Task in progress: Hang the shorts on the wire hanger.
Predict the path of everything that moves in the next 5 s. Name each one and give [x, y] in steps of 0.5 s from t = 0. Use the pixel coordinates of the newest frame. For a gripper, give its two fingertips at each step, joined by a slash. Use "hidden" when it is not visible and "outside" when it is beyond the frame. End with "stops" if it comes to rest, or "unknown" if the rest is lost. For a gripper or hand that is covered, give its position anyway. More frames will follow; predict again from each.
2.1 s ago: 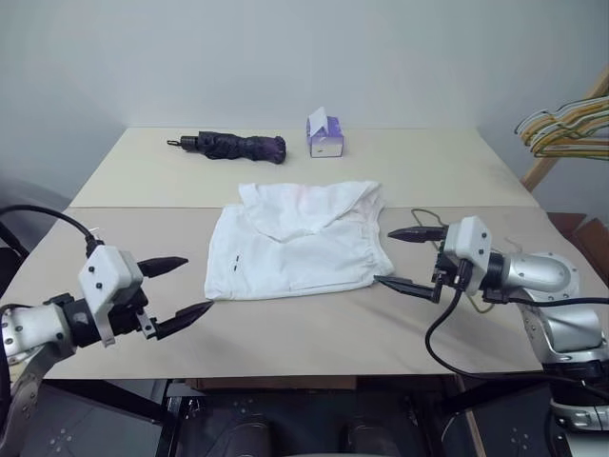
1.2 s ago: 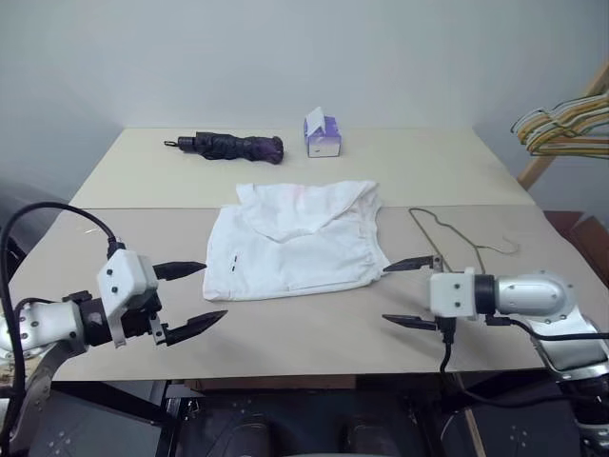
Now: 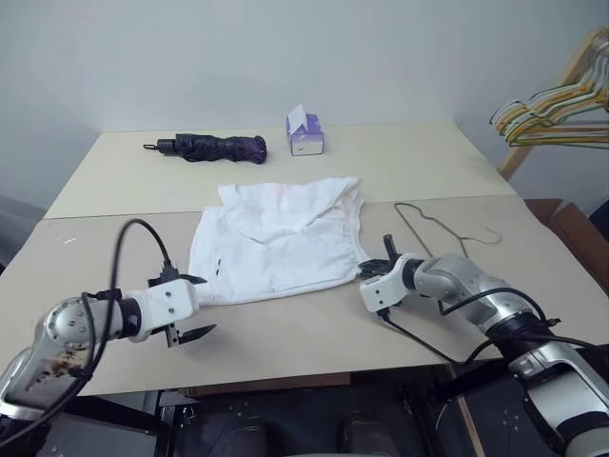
white shorts: [279, 242] [278, 250] [276, 260] [291, 195] [309, 72] [283, 185] [259, 261] [262, 295] [271, 310] [259, 315] [255, 317]
olive green wire hanger: [446, 243] [444, 241] [441, 240] [439, 239] [434, 236] [428, 236] [422, 236] [433, 240] [447, 246] [437, 239] [432, 238]
left gripper: [207, 281]/[217, 325] [204, 299]/[208, 325] [204, 314]/[204, 319] [216, 179]/[217, 183] [195, 11]/[199, 16] [197, 196]/[199, 201] [186, 363]/[187, 367] [188, 380]/[184, 401] [191, 308]/[176, 369] [253, 249]/[260, 297] [257, 251]/[263, 299]
right gripper: [358, 265]/[359, 275] [361, 273]/[362, 281] [365, 284]/[366, 289] [357, 178]/[357, 183] [391, 37]/[387, 42] [362, 185]/[362, 190] [350, 279]/[351, 284] [374, 309]/[377, 326] [400, 307]/[404, 357] [457, 246]/[448, 261] [451, 269]/[450, 276]

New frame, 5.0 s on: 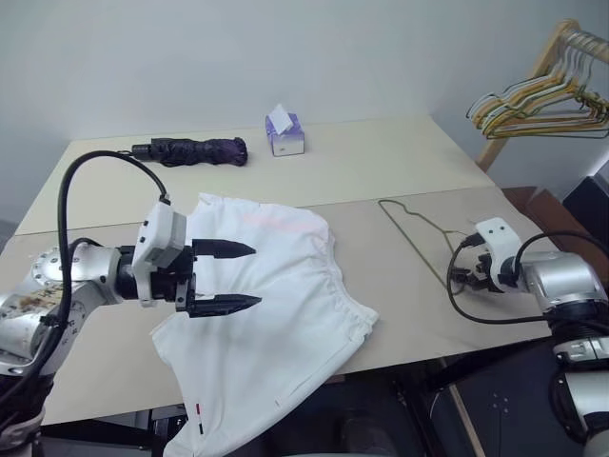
white shorts: [255, 317] [251, 317] [244, 318] [239, 320] [237, 321] [236, 323] [235, 323] [234, 325] [234, 324] [236, 322] [238, 321]
olive green wire hanger: [432, 238] [413, 216] [382, 180] [349, 184] [337, 182] [326, 182] [323, 186] [319, 193] [309, 222] [315, 241] [313, 243]
left gripper: [257, 251]/[263, 299] [255, 228]/[264, 272] [246, 196]/[260, 233] [253, 196]/[265, 222] [265, 217]/[272, 234] [274, 230]/[277, 244] [272, 224]/[277, 245] [272, 239]/[273, 242] [256, 247]/[256, 251] [257, 257]/[257, 261] [254, 259]/[254, 264]
right gripper: [451, 269]/[450, 276] [446, 240]/[446, 244] [440, 187]/[438, 191] [419, 173]/[417, 177] [409, 166]/[407, 171] [401, 162]/[399, 167] [398, 165]/[396, 170] [397, 175]/[394, 185] [389, 212]/[382, 247] [374, 238]/[369, 274] [368, 251]/[364, 264]

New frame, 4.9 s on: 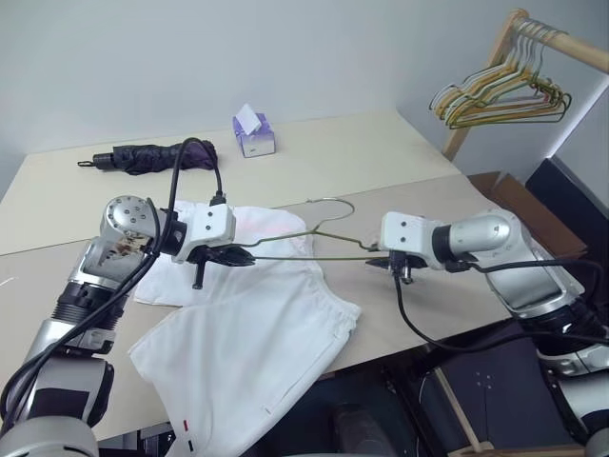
white shorts: [238, 321] [238, 321] [244, 319] [252, 317] [258, 316] [265, 313] [265, 313] [265, 314] [281, 310] [297, 306] [284, 313]
olive green wire hanger: [313, 242] [310, 248] [364, 266] [389, 281] [402, 285] [414, 278] [386, 273] [369, 280] [408, 281] [449, 284] [421, 301]
left gripper: [255, 259]/[255, 263] [250, 259]/[252, 268] [240, 235]/[241, 273] [249, 243]/[252, 286] [252, 247]/[256, 293] [251, 249]/[256, 296] [254, 250]/[259, 297] [254, 251]/[259, 298] [254, 250]/[258, 297] [254, 248]/[256, 296] [251, 252]/[253, 300]
right gripper: [369, 248]/[364, 262] [364, 266]/[362, 270] [402, 316]/[401, 320] [417, 343]/[416, 347] [427, 353]/[426, 356] [440, 347]/[439, 350] [415, 339]/[414, 343] [396, 347]/[395, 350] [425, 344]/[425, 348] [456, 348]/[456, 351] [452, 381]/[452, 385]

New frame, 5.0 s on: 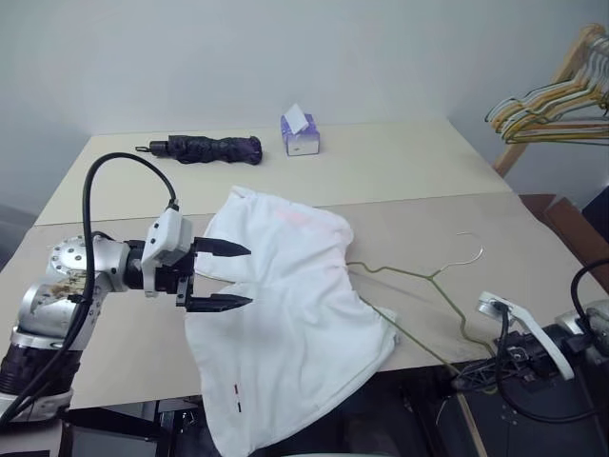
white shorts: [284, 313] [279, 314] [279, 314] [274, 314] stops
olive green wire hanger: [421, 301] [421, 293] [410, 268] [407, 260] [404, 251] [425, 286] [414, 288] [412, 288] [409, 286] [397, 284] [398, 287]
right gripper: [452, 381]/[452, 385] [438, 368]/[438, 371] [425, 341]/[425, 345] [418, 330]/[418, 334] [411, 319]/[410, 323] [429, 353]/[429, 357] [420, 353]/[419, 357] [417, 352]/[417, 356] [415, 350]/[415, 354] [407, 349]/[407, 353] [422, 356]/[422, 360]

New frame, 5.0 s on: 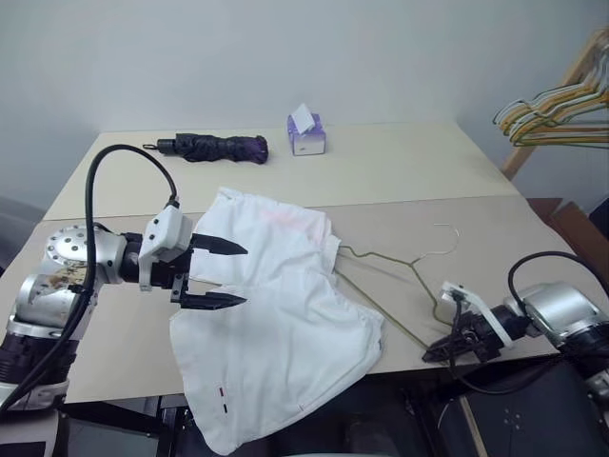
white shorts: [270, 313] [262, 319] [262, 318] [262, 318] [260, 318] [260, 318] [261, 317] [260, 317] [263, 310] [247, 304] [245, 307]
olive green wire hanger: [398, 287] [380, 282] [379, 274] [381, 276] [371, 268] [365, 260] [361, 258] [352, 256] [373, 227] [356, 199] [345, 209]
left gripper: [248, 252]/[246, 300] [248, 252]/[247, 299] [248, 251]/[249, 298] [248, 251]/[249, 298] [250, 256]/[252, 303] [253, 261]/[255, 308] [252, 256]/[255, 304] [251, 252]/[254, 301] [256, 239]/[259, 286] [266, 197]/[267, 244] [260, 198]/[262, 245]
right gripper: [422, 356]/[422, 360] [409, 347]/[410, 350] [402, 336]/[403, 340] [405, 339]/[406, 343] [400, 329]/[401, 333] [398, 320]/[399, 324] [394, 317]/[395, 321] [384, 312]/[385, 316] [402, 288]/[403, 292] [385, 268]/[385, 271] [376, 274]/[376, 278]

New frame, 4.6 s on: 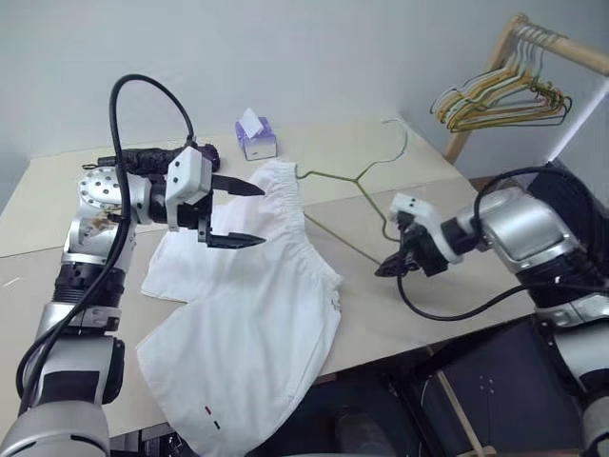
white shorts: [243, 305] [245, 308] [248, 311] [247, 313] [238, 315] [233, 317] [232, 319] [233, 320] [234, 321] stops
olive green wire hanger: [345, 204] [345, 210] [345, 217] [339, 218] [309, 213] [285, 221] [289, 219] [291, 210] [290, 199] [290, 197] [290, 205]
left gripper: [265, 193]/[266, 240] [259, 199]/[261, 246] [253, 206]/[255, 252] [252, 200]/[254, 247] [255, 178]/[252, 225] [248, 199]/[237, 235] [242, 221]/[239, 230] [241, 228]/[241, 232] [240, 231]/[240, 235] [240, 231]/[240, 235] [241, 237]/[241, 241]
right gripper: [375, 272]/[375, 276] [376, 274]/[377, 278] [377, 276]/[379, 280] [375, 274]/[376, 277] [354, 264]/[355, 268] [342, 266]/[343, 270] [348, 262]/[349, 266] [377, 238]/[368, 257] [416, 232]/[393, 261] [377, 270]/[352, 289] [333, 287]/[319, 298]

